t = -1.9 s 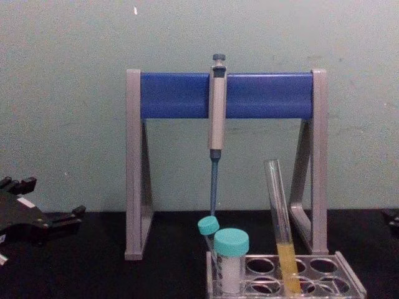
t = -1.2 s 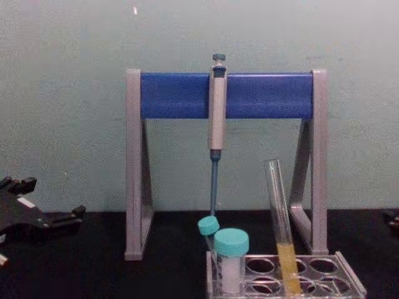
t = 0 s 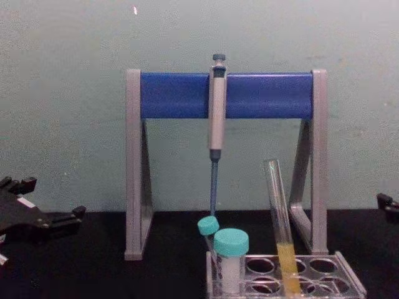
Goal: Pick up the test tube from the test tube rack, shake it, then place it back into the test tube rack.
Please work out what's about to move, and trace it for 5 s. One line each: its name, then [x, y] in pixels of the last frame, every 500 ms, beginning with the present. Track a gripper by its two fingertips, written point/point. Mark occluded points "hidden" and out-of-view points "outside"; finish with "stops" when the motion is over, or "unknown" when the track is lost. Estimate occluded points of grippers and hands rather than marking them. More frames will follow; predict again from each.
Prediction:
glass test tube with yellow liquid: [282, 229] [282, 229] [282, 229] [282, 229] [282, 229] [282, 229] [282, 229] [282, 229] [283, 229] [285, 228] [288, 221]
robot's right gripper: [384, 199]/outside [342, 182]/[384, 152] [290, 193]/[326, 162] [269, 190]/[304, 168] [259, 195]/[294, 177] [254, 204]/[287, 185] [253, 203]/[287, 184] [254, 204]/[285, 186] [261, 199]/[278, 189] [267, 197]/[275, 192] [269, 190]/[277, 185]

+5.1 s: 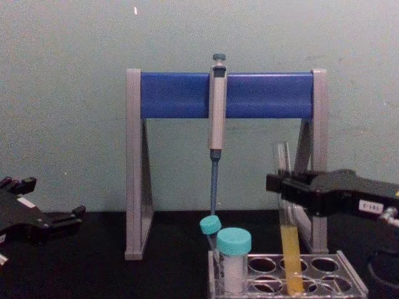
glass test tube with yellow liquid: [289, 219] [295, 165] [313, 137] [318, 125] [328, 135] [349, 151] [361, 159] [336, 138] [298, 140] [351, 174] [357, 164]
robot's right gripper: [270, 181]/[278, 177] [283, 125]/[291, 121] [307, 87]/[316, 83] [311, 89]/[321, 85] [293, 87]/[302, 83] [306, 101]/[311, 98] [353, 118]/[360, 113] [320, 96]/[328, 91] [288, 94]/[295, 92] [334, 123]/[339, 119] [340, 125]/[347, 120]

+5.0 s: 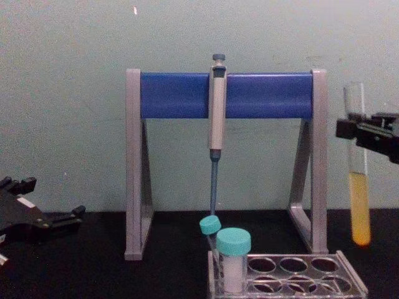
glass test tube with yellow liquid: [357, 164] [315, 148] [325, 157] [338, 158] [329, 140] [312, 138] [320, 163] [308, 179] [299, 191] [294, 202] [289, 213]
robot's right gripper: [340, 125]/[347, 120] [293, 103]/[301, 99] [306, 108]/[310, 105] [345, 121]/[352, 117] [315, 102]/[323, 98] [302, 90]/[307, 88] [310, 119]/[315, 115] [296, 137]/[301, 132] [286, 150]/[292, 145] [278, 165]/[284, 160] [272, 177]/[278, 172]

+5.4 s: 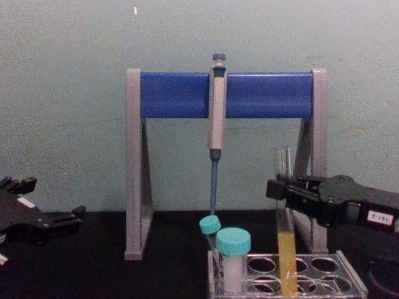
glass test tube with yellow liquid: [286, 222] [284, 228] stops
robot's right gripper: [270, 185]/[276, 180] [268, 196]/[274, 191] [269, 199]/[274, 193] [269, 198]/[274, 193] [262, 203]/[276, 189] [259, 207]/[282, 185] [262, 190]/[286, 167] [307, 125]/[345, 111] [344, 200]/[391, 190] [348, 221]/[395, 214] [346, 220]/[394, 213]

